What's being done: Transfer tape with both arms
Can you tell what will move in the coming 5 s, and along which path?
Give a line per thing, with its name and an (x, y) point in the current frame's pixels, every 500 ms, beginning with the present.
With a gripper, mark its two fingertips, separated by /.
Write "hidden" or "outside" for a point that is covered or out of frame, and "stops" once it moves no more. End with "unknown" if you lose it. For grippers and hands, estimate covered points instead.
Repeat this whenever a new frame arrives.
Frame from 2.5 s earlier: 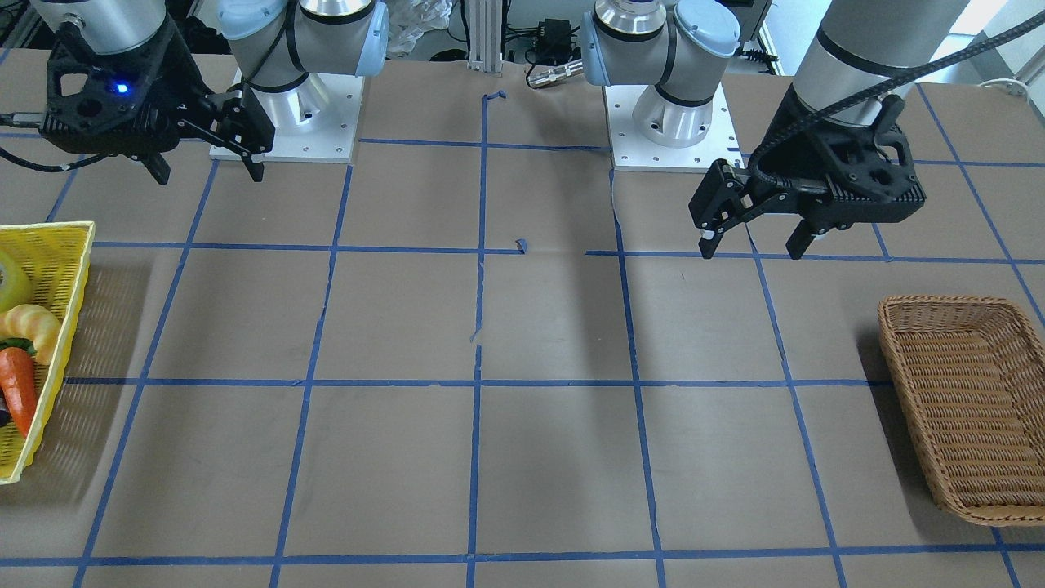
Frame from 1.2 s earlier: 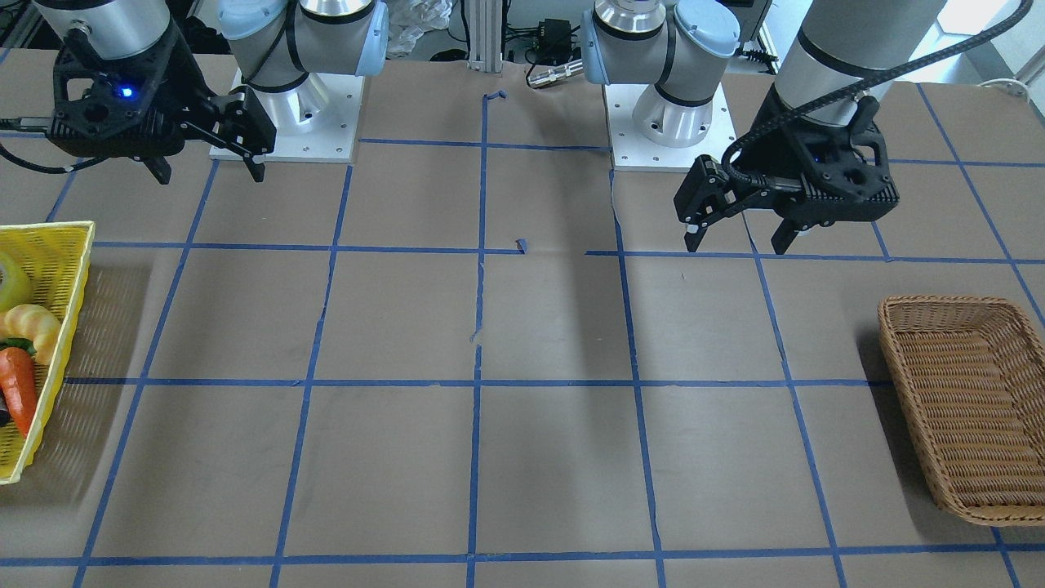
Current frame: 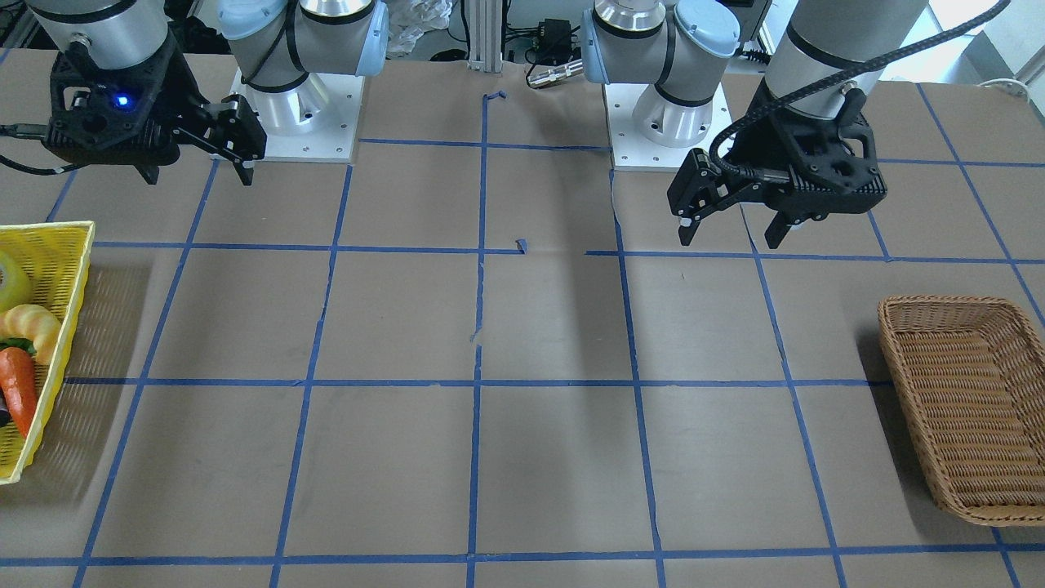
yellow tape roll: (2, 281) (2, 281) (2, 281) (2, 281) (2, 281) (2, 281) (2, 281) (1, 279) (1, 277) (0, 273) (15, 260)
robot's right gripper: (246, 179)/(160, 177) (247, 180)/(161, 179) (250, 181)/(165, 180) (248, 184)/(163, 185) (138, 208)/(50, 221) outside outside outside outside outside outside

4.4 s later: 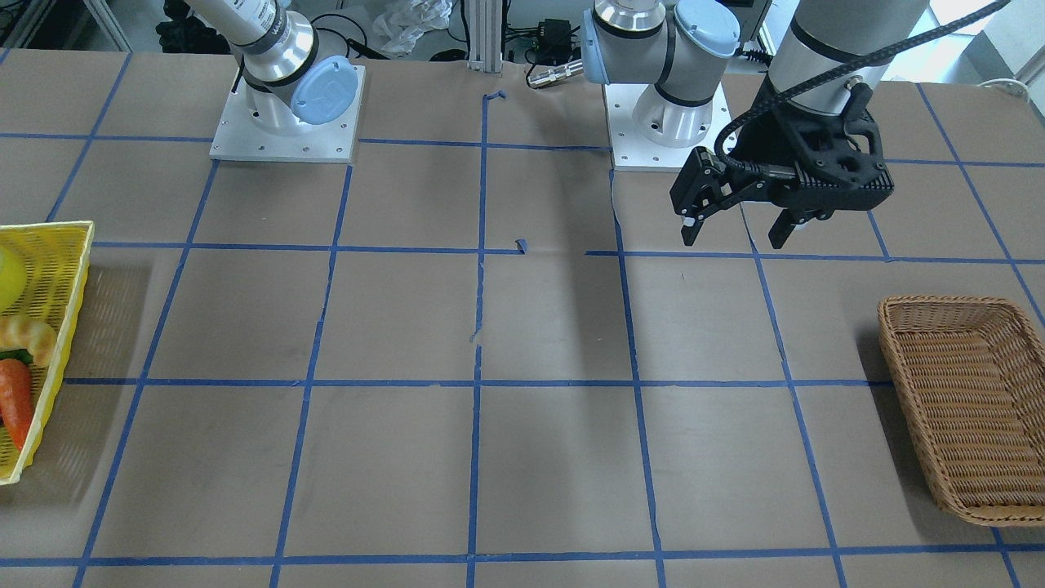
yellow tape roll: (0, 276) (2, 257) (168, 323) (356, 379) (440, 395) (478, 394) (487, 394) (487, 394) (487, 394) (487, 394) (568, 399)
robot's left gripper: (769, 242)/(689, 240) (771, 240)/(691, 238) (768, 241)/(689, 239) (768, 244)/(689, 241) (767, 244)/(689, 242) (763, 246)/(686, 243) (760, 259)/(684, 257) (659, 331)/(586, 326) (572, 385)/(509, 384) (547, 394)/(492, 393) (522, 394)/(505, 393)
robot's right gripper: outside outside (123, 322)/(105, 323) (350, 374)/(334, 371) (443, 383)/(429, 380) (472, 376)/(440, 368) (359, 366)/(291, 355) (220, 262)/(141, 251) (233, 215)/(151, 207) (267, 202)/(184, 199) (267, 201)/(183, 198)

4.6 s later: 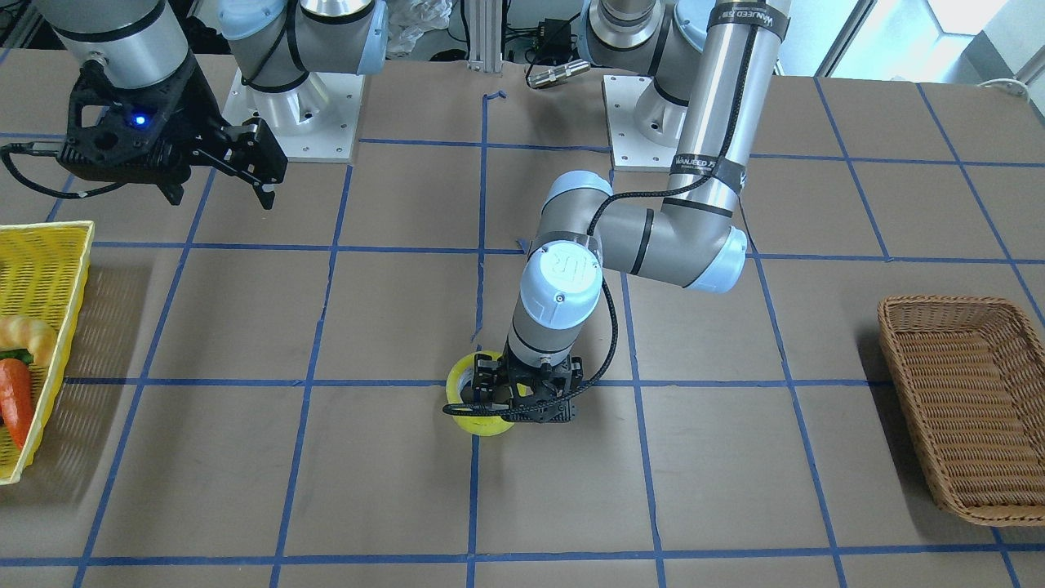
yellow tape roll: (487, 394) (577, 400) (667, 407) (758, 413) (928, 408) (960, 407) (970, 408) stops
robot's left gripper: (545, 394)/(491, 393) (520, 394)/(507, 394) (600, 410)/(585, 410) (791, 416)/(776, 415) (968, 415)/(952, 413) outside/(1042, 416) (1020, 414)/(1006, 411) (1030, 416)/(992, 411) (991, 386)/(922, 383) (802, 286)/(720, 286) (785, 246)/(703, 249)

